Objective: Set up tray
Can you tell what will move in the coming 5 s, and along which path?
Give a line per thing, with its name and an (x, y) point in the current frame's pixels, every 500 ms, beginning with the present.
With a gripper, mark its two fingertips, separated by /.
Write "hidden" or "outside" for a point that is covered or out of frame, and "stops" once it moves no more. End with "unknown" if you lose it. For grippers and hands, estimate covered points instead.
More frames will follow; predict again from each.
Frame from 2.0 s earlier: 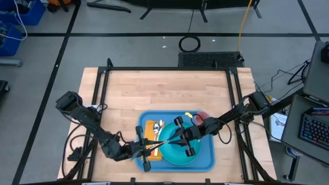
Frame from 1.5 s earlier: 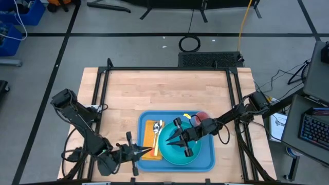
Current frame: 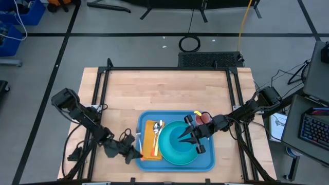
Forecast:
fork with orange handle: (140, 144) (145, 141) (146, 138) (145, 138) (145, 139) (145, 139) (147, 138) (151, 138) stops
robot's left gripper: (143, 156)/(143, 156) (145, 156)/(145, 156) (146, 153)/(146, 153) (145, 152)/(145, 152) (145, 152)/(145, 152) (145, 152)/(145, 152) (145, 152)/(146, 152) (145, 152)/(145, 152) (149, 148)/(150, 148) (148, 148)/(148, 148) (147, 149)/(148, 149)

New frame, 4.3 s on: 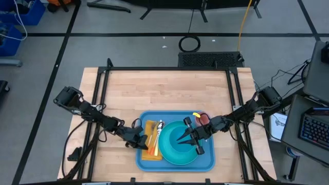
robot's left gripper: (147, 149)/(148, 149) (147, 149)/(148, 149) (146, 150)/(147, 150) (145, 150)/(147, 150) (150, 152)/(150, 154) (149, 149)/(148, 154) (141, 147)/(141, 153) (136, 143)/(137, 149) stops
robot's right gripper: (178, 143)/(177, 141) (178, 143)/(177, 141) (177, 143)/(177, 141) (177, 143)/(177, 141) (176, 141)/(175, 139) (166, 131)/(166, 130) (167, 118)/(167, 117) (163, 121)/(163, 121) (159, 124)/(159, 123) (157, 125)/(157, 123) (156, 125)/(156, 123)

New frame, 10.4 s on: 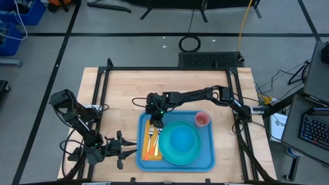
robot's right gripper: (150, 125)/(150, 123) (155, 123)/(155, 122) (160, 123)/(160, 120) (161, 123)/(162, 119) (163, 124)/(164, 121) (161, 125)/(162, 122) (161, 124)/(161, 124) (160, 124)/(160, 124) (159, 124)/(159, 124) stops

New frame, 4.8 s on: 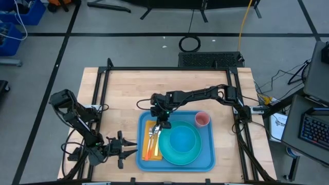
robot's left gripper: (137, 145)/(137, 150) (137, 145)/(137, 150) (137, 145)/(137, 150) (137, 146)/(137, 151) (137, 146)/(137, 151) (139, 144)/(139, 149) (145, 136)/(145, 140) (138, 131)/(138, 131) (127, 120)/(127, 120) (120, 131)/(120, 131) (122, 126)/(122, 126)
robot's right gripper: (157, 125)/(157, 125) (158, 125)/(158, 125) (157, 125)/(157, 125) (156, 125)/(156, 123) (153, 127)/(152, 125) (158, 132)/(158, 132) (181, 133)/(181, 133) (196, 126)/(196, 126) (208, 121)/(208, 121) (216, 123)/(216, 123) (218, 125)/(218, 125)

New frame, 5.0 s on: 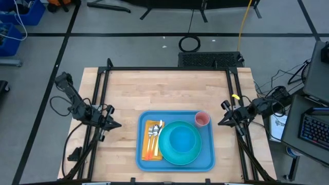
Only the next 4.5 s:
robot's right gripper: (218, 125)/(218, 125) (215, 121)/(215, 121) stops

